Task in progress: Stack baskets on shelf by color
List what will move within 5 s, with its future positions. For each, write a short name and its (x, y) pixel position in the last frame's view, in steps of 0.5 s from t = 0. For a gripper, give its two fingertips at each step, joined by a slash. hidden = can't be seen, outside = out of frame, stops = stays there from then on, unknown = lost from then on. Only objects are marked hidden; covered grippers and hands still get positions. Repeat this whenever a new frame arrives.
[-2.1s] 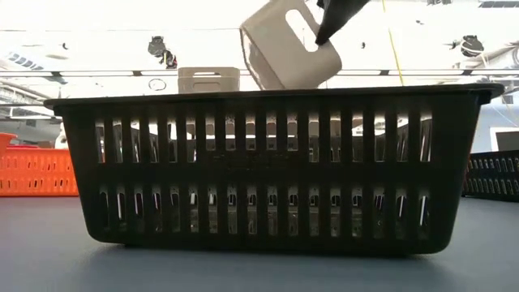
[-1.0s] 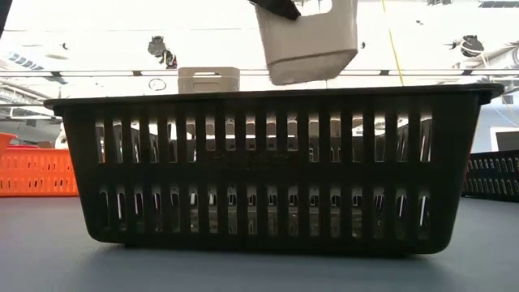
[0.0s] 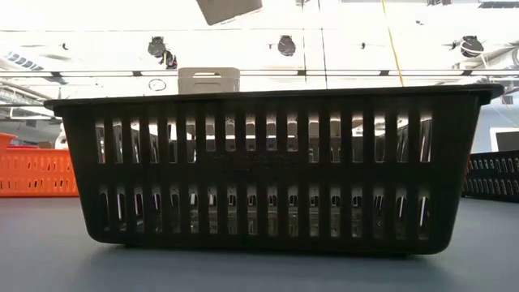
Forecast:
beige plastic bin with handle slots: (228, 2) (220, 23) (212, 44) (208, 67) (209, 80) stops
robot's left gripper: outside (209, 46)/(209, 46) (195, 52)/(195, 52) (200, 57)/(199, 56) (205, 57)/(203, 54) (230, 16)/(228, 10) (321, 0)/outside (361, 79)/(364, 78) (400, 56)/(407, 52) (421, 91)/(428, 91) (418, 96)/(425, 97)
robot's right gripper: outside outside outside outside outside (392, 63)/(388, 69) (452, 124)/(448, 129) outside/(514, 137) outside outside outside

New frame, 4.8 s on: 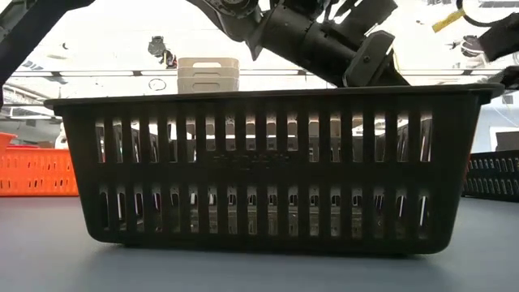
black slotted basket: (504, 174) (504, 174) (504, 174) (488, 160) (462, 137) (435, 114) (436, 113) (428, 112) (422, 110) (401, 97) (376, 80)
robot's left gripper: (416, 99)/(423, 99) (417, 98)/(425, 99) (415, 97)/(424, 99) (414, 92)/(423, 94) (434, 58)/(445, 57) (433, 61)/(448, 57) (426, 77)/(437, 76) (421, 73)/(430, 75) (419, 83)/(423, 83) (421, 84)/(428, 85) (416, 93)/(417, 93)
robot's right gripper: outside outside outside outside outside (462, 108)/(462, 108) (456, 116)/(456, 116) (462, 116)/(462, 116) (457, 105)/(457, 105) (440, 100)/(440, 100) (438, 97)/(436, 99)

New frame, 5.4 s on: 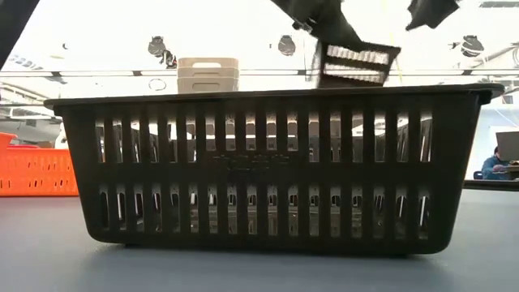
black slotted basket: (355, 67) (302, 69) (279, 97) (276, 105) stops
robot's left gripper: (364, 52)/(364, 52) (308, 41)/(308, 41) (286, 91)/(286, 91) (276, 91)/(276, 94) (263, 39)/(264, 43) (240, 26)/(238, 25) (231, 31)/(229, 29) (232, 35)/(230, 34) (262, 56)/(254, 52) (229, 128)/(200, 134) (239, 154)/(212, 158)
robot's right gripper: (411, 19)/(403, 30) outside outside/(373, 9) (375, 1)/(372, 10) (343, 44)/(347, 47) (317, 88)/(318, 88) (298, 100)/(299, 100) (295, 95)/(296, 95) (312, 55)/(313, 56) (323, 29)/(324, 32) (322, 23)/(323, 26)

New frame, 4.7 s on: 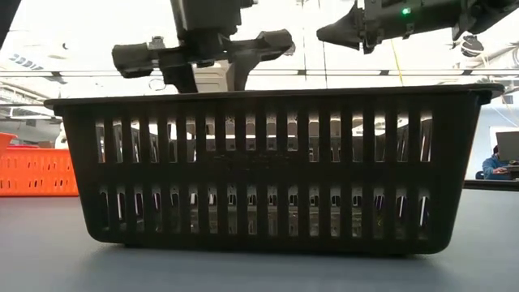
black slotted basket: hidden hidden (272, 166) (323, 27) (315, 80) (386, 161) (404, 178) stops
black slotted basket: (272, 169) (272, 169) (272, 169) (272, 169) (272, 169) (272, 169) (272, 169) (272, 169) (311, 169) (349, 169) (338, 162)
robot's left gripper: (236, 129)/(208, 135) (238, 163)/(211, 167) (243, 157)/(240, 158) (284, 17)/(283, 17) (280, 32)/(280, 32) (290, 18)/(290, 18) (313, 84)/(313, 81) (202, 89)/(138, 90) (179, 147)/(128, 160) (211, 90)/(206, 90) (227, 134)/(190, 145)
robot's right gripper: (319, 32)/(321, 35) (322, 21)/(323, 24) (324, 9)/(325, 13) (348, 8)/(351, 10) (353, 13)/(357, 14) (357, 14)/(361, 15) (360, 4)/(363, 6) (361, 0)/(365, 3) stops

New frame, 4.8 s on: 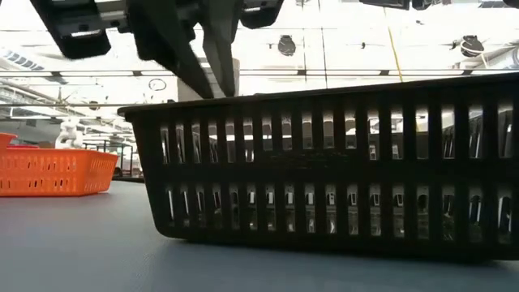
black slotted basket: (350, 169) (320, 152) (336, 66) (326, 15) (294, 26) (285, 52) (277, 77) (273, 95) (274, 100) stops
robot's left gripper: (229, 97)/(212, 102) (223, 164)/(173, 180) (223, 143)/(218, 144) outside (282, 37)/(283, 36) (285, 63)/(285, 63) (268, 74)/(268, 74) (261, 77)/(263, 77) (278, 57)/(276, 56) (335, 101)/(328, 101) (338, 131)/(345, 144)
robot's right gripper: outside outside outside outside outside outside outside outside outside outside/(355, 4) (416, 80)/(408, 94)

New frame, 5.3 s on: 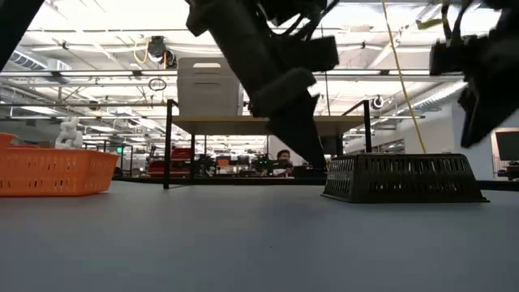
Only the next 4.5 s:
black slotted basket: (404, 178) (404, 179) (396, 174) (382, 141) (385, 89) (362, 142) (348, 174) stops
robot's left gripper: (312, 155)/(322, 165) (307, 176)/(318, 179) (327, 188)/(329, 189) (324, 124)/(325, 124) (382, 8)/(383, 8) (384, 48)/(384, 49) (315, 99)/(315, 100) (274, 70)/(269, 72) (292, 102)/(272, 116) (297, 157)/(270, 173)
robot's right gripper: (467, 132)/(462, 138) (443, 165)/(444, 165) (421, 169)/(421, 170) (396, 145)/(396, 144) (378, 109)/(378, 109) (375, 135)/(375, 135) (378, 109)/(378, 109) (378, 90)/(378, 90) (370, 40)/(370, 40) (370, 57)/(370, 57)

